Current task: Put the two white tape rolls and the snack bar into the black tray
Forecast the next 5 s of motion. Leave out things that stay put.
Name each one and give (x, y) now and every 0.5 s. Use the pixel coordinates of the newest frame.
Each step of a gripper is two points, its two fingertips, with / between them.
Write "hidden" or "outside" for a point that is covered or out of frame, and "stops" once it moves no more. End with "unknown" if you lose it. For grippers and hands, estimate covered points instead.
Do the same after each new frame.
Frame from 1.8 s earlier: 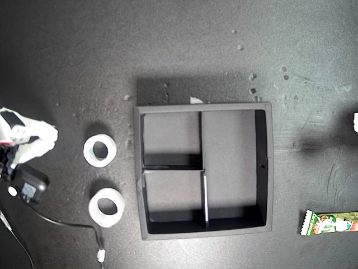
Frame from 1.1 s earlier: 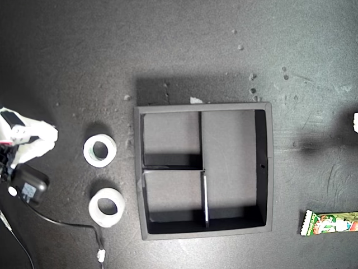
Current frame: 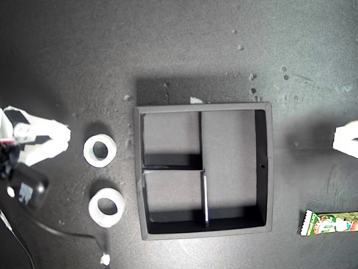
small white tape roll: (100, 151) (100, 151) (100, 151) (100, 151) (90, 149) (94, 155) (138, 187) (180, 215) (181, 206) (182, 197) (183, 190)
green wrapped snack bar: (348, 222) (348, 222) (348, 222) (348, 222) (348, 222) (348, 222) (348, 222) (348, 222) (346, 219) (345, 217) (340, 208)
left gripper: (69, 133)/(67, 146) (93, 133)/(80, 153) (106, 145)/(86, 167) (104, 154)/(84, 175) (93, 150)/(81, 166) (93, 155)/(84, 171) (139, 187)/(130, 201) (185, 215)/(176, 227) (185, 201)/(178, 213) (185, 188)/(179, 199) (169, 159)/(167, 170)
right gripper: (337, 132)/(334, 144) (344, 108)/(339, 122) (349, 93)/(342, 108) (356, 179)/(357, 186) (353, 194)/(357, 209) (289, 220)/(296, 228) (303, 214)/(310, 236) (333, 202)/(339, 240) (334, 200)/(338, 234) (334, 198)/(337, 228) (329, 188)/(330, 216)

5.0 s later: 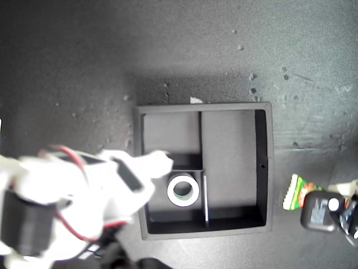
large white tape roll: hidden (107, 207) (107, 207) (107, 207) (107, 207) (107, 207) (107, 207) (107, 207) (97, 209) (122, 180) (160, 160)
green wrapped snack bar: (340, 208) (327, 166) (280, 159) (296, 180) (313, 202) (294, 168) (287, 180) (272, 179) (255, 170) (240, 159) (237, 158)
left gripper: (169, 159)/(167, 170) (83, 191)/(86, 201) (93, 198)/(96, 209) (88, 205)/(91, 215) (72, 200)/(76, 209) (101, 211)/(103, 221) (104, 204)/(106, 222) (106, 202)/(110, 219) (97, 207)/(103, 222) (123, 178)/(120, 196) (162, 158)/(157, 176)
right gripper: (329, 188)/(330, 216) (308, 162)/(323, 151) (256, 155)/(277, 142) (272, 182)/(291, 166) (291, 202)/(307, 189) (267, 155)/(282, 172) (254, 193)/(274, 198) (237, 200)/(258, 201) (223, 189)/(242, 190) (205, 174)/(226, 178) (266, 172)/(279, 176)

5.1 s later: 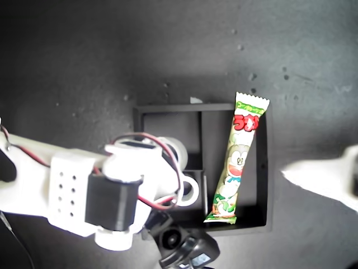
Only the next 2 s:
large white tape roll: (167, 157) (172, 149) stops
left gripper: (170, 155)/(166, 173) (175, 145)/(171, 165) (106, 140)/(102, 156) (52, 136)/(48, 149) (59, 137)/(56, 149)
right gripper: (282, 172)/(293, 175) (356, 172)/(355, 186) (347, 152)/(347, 163) (342, 134)/(343, 144) (351, 126)/(352, 137)

